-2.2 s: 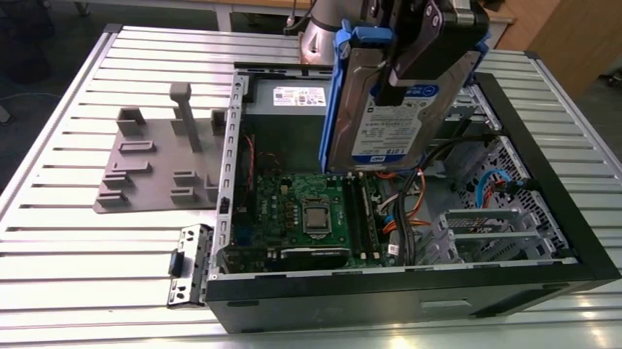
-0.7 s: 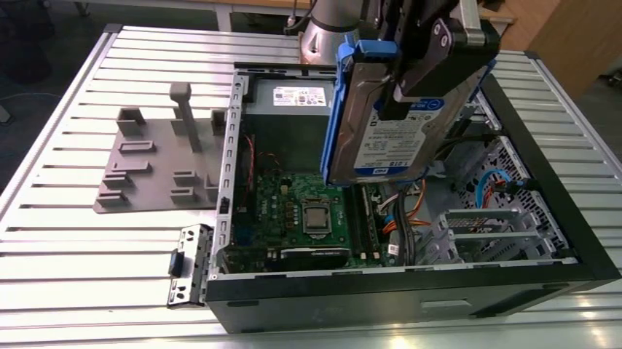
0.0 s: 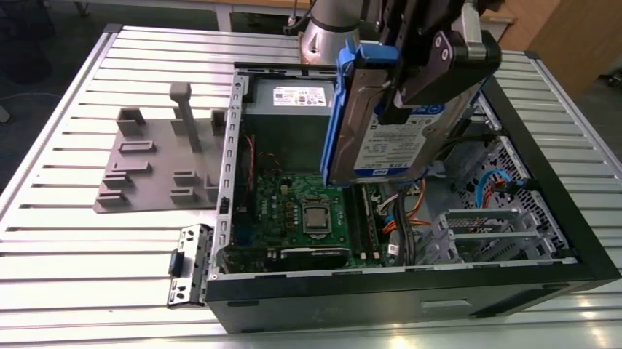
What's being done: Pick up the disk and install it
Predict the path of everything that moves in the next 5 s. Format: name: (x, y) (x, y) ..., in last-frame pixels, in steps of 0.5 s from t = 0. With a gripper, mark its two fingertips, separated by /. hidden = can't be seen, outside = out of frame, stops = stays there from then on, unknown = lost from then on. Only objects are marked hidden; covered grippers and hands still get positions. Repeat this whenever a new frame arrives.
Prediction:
hard disk in blue caddy: (398, 115) (399, 118) (400, 119) (400, 119) (406, 120) (412, 120) (419, 120) (428, 121) (436, 121) (446, 121) (459, 122)
gripper: (382, 94)/(389, 117) (383, 99)/(390, 122) (383, 100)/(391, 123) (384, 100)/(391, 123) (388, 100)/(395, 123) (393, 100)/(401, 124) (399, 101)/(408, 124) (407, 101)/(416, 124) (415, 102)/(425, 125) (427, 102)/(436, 125) (440, 103)/(450, 126)

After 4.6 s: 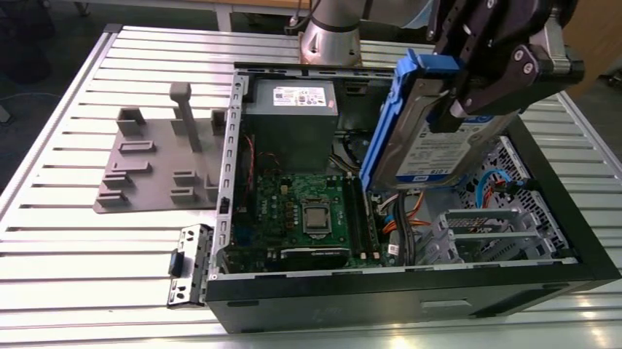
hard disk in blue caddy: (448, 121) (462, 122) (467, 122) (470, 123) (472, 126) (475, 132) (479, 138) (483, 144) (490, 147) (497, 148) (504, 150)
gripper: (429, 102)/(439, 125) (443, 103)/(453, 126) (452, 103)/(463, 126) (452, 103)/(462, 127) (454, 107)/(463, 130) (459, 116)/(468, 141) (464, 124)/(474, 149) (467, 127)/(477, 153) (470, 129)/(480, 155) (473, 130)/(484, 156) (483, 131)/(494, 157)

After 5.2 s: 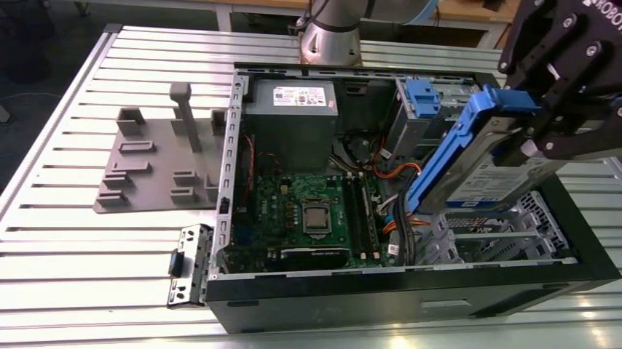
hard disk in blue caddy: (507, 150) (516, 155) (524, 161) (533, 166) (537, 169) (539, 172) (540, 175) (541, 177) (540, 179) stops
gripper: (491, 132)/(502, 158) (512, 134)/(525, 160) (527, 140)/(540, 165) (536, 147)/(549, 173) (537, 154)/(550, 179) (543, 157)/(555, 182) (543, 158)/(556, 183) (543, 158)/(556, 183) (543, 159)/(555, 183) (539, 161)/(551, 185) (537, 161)/(550, 185)

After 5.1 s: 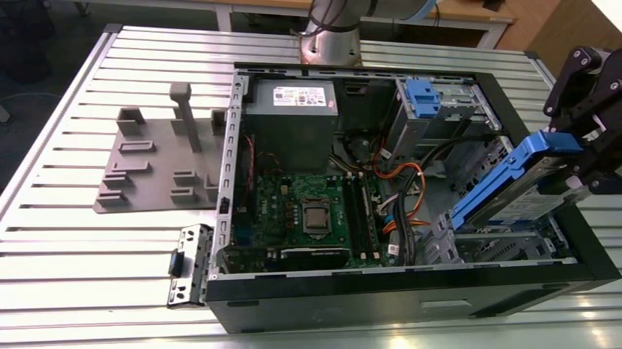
hard disk in blue caddy: (536, 182) (533, 186) (528, 191) (523, 195) (518, 201) (517, 201) (494, 223) (476, 238) stops
gripper: (537, 162)/(549, 186) (532, 167)/(544, 190) (526, 172)/(537, 195) (521, 177)/(532, 200) (516, 182)/(526, 205) (513, 185)/(523, 207) (513, 184)/(523, 208) (512, 181)/(525, 211) (514, 188)/(521, 205) (517, 195)/(518, 197) (517, 196)/(517, 196)

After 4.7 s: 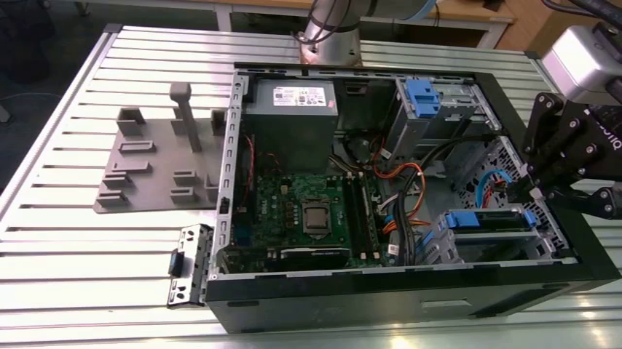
gripper: (517, 196)/(518, 196) (517, 196)/(517, 196) (517, 197)/(517, 197) (521, 201)/(521, 201) (528, 204)/(528, 204) (537, 205)/(537, 205) (537, 205)/(537, 205) (537, 205)/(537, 205) (534, 200)/(540, 211) (532, 192)/(544, 218) (531, 190)/(545, 220)

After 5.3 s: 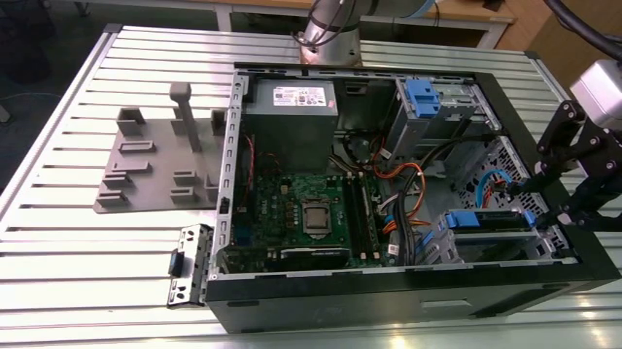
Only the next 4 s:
gripper: (531, 190)/(545, 220) (531, 189)/(545, 219) (531, 188)/(545, 218) (531, 187)/(545, 217) (531, 186)/(545, 216) (531, 184)/(545, 214) (531, 181)/(545, 210) stops

